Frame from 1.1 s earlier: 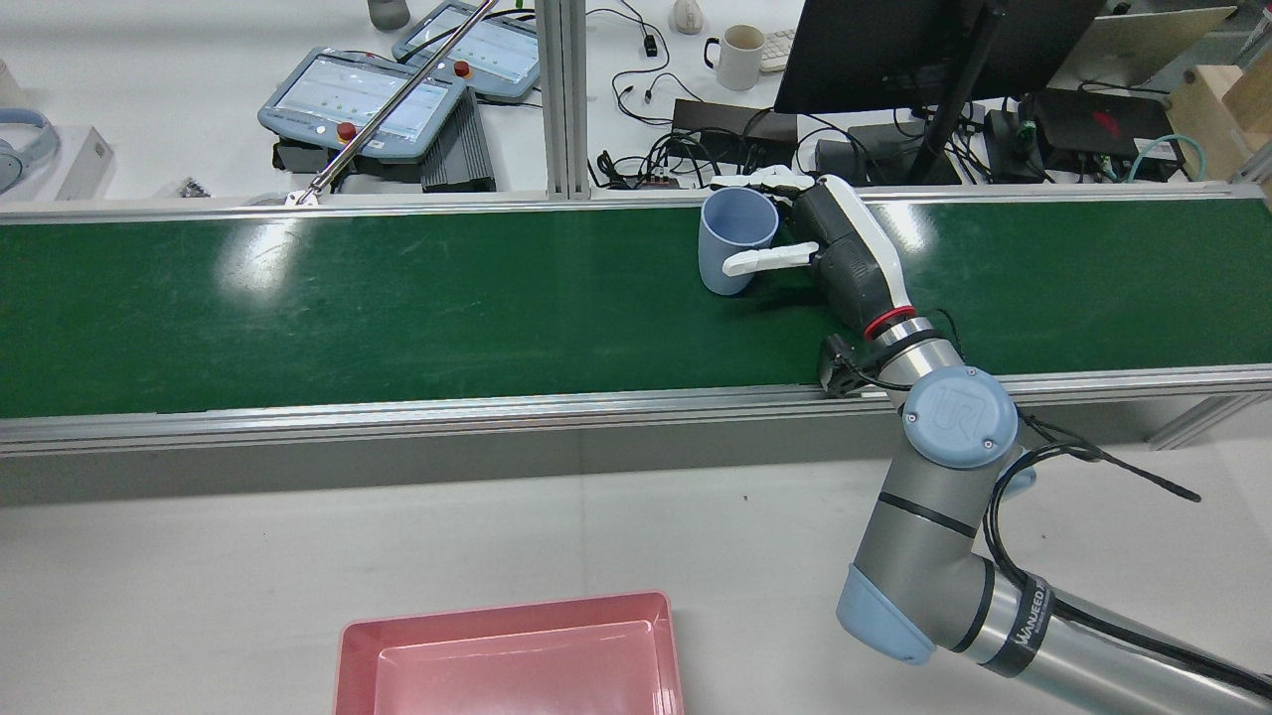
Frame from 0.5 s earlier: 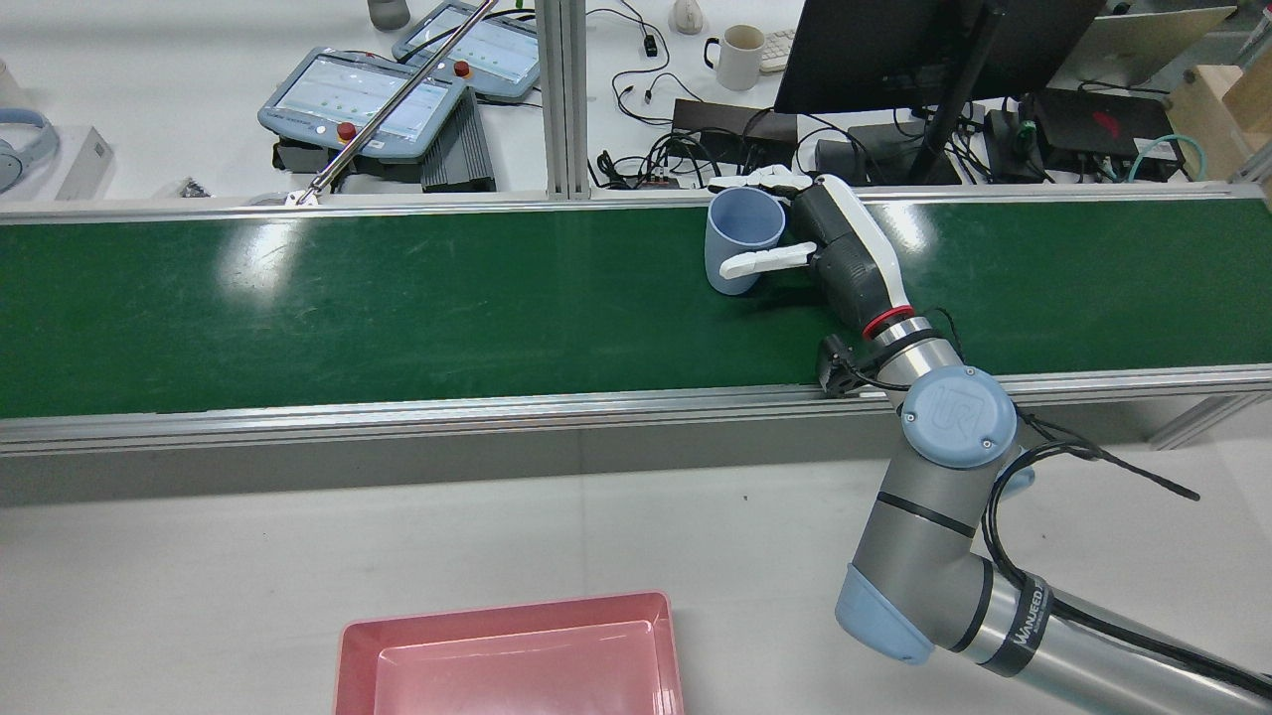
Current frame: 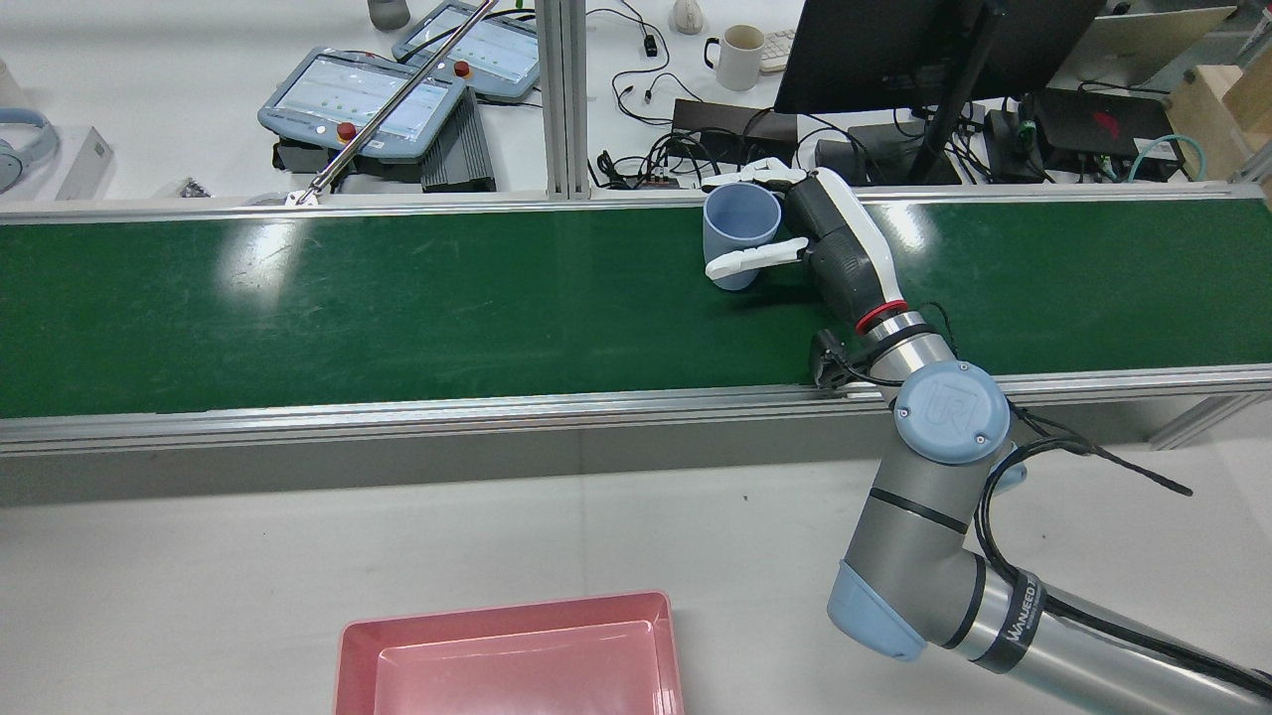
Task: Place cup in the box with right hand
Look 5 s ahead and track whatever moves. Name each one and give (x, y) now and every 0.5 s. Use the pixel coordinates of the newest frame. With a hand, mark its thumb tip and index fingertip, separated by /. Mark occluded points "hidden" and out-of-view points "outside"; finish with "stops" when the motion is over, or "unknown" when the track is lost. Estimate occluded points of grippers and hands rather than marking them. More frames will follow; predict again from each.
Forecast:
light blue cup: (739, 236) (735, 240) (691, 270) (632, 334) (587, 431) (633, 473) (639, 511) (624, 561) (620, 569) (612, 581) (598, 605)
right robot hand: (710, 272)/(704, 185) (709, 301)/(701, 192) (661, 332)/(647, 223) (601, 401)/(575, 289) (561, 507)/(519, 394) (607, 550)/(559, 439) (615, 591)/(562, 479) (602, 639)/(550, 531) (598, 644)/(547, 541) (591, 653)/(540, 554) (579, 674)/(526, 580)

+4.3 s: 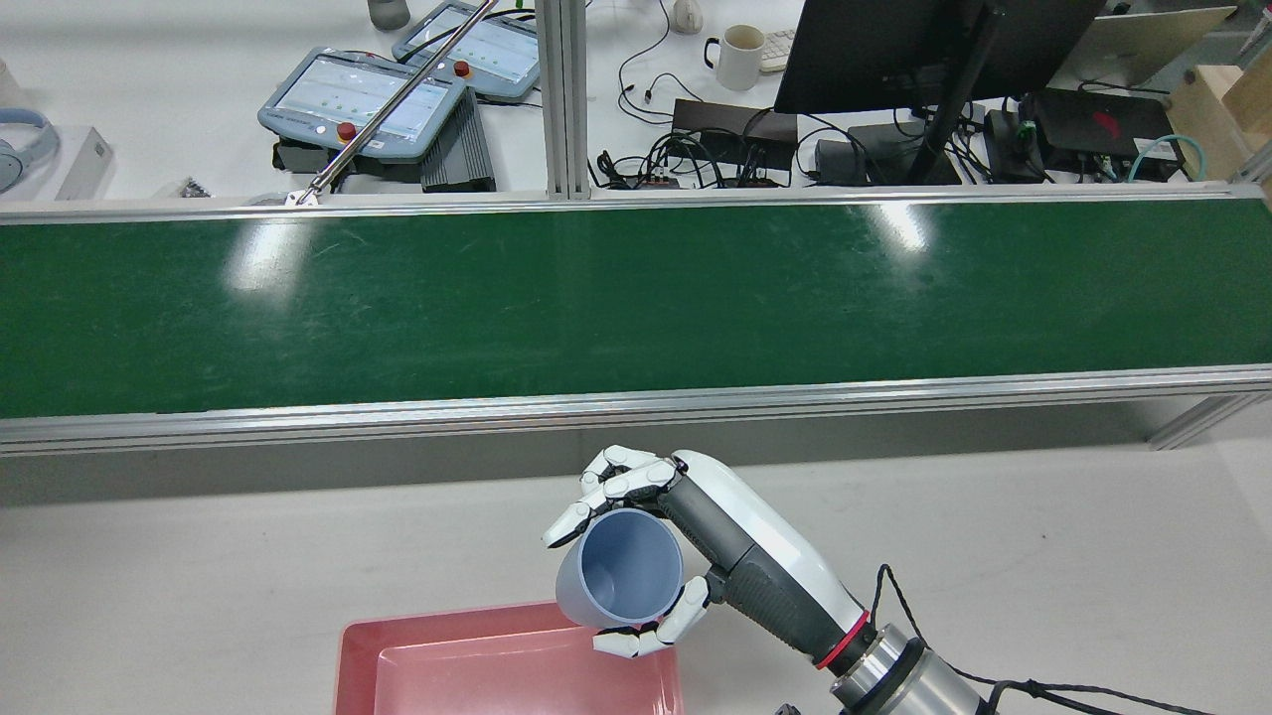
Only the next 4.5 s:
light blue cup: (618, 570) (604, 594) (590, 619) (580, 645) (592, 684) (600, 713) hidden hidden hidden hidden
right robot hand: (596, 643)/(547, 542) (584, 664)/(533, 569) (573, 685)/(519, 595) (562, 704)/(506, 614) (558, 708)/(501, 587) (572, 673)/(526, 544) (655, 516)/(650, 452) (881, 329)/(865, 324) (998, 248)/(983, 240) (1085, 205)/(1071, 195)

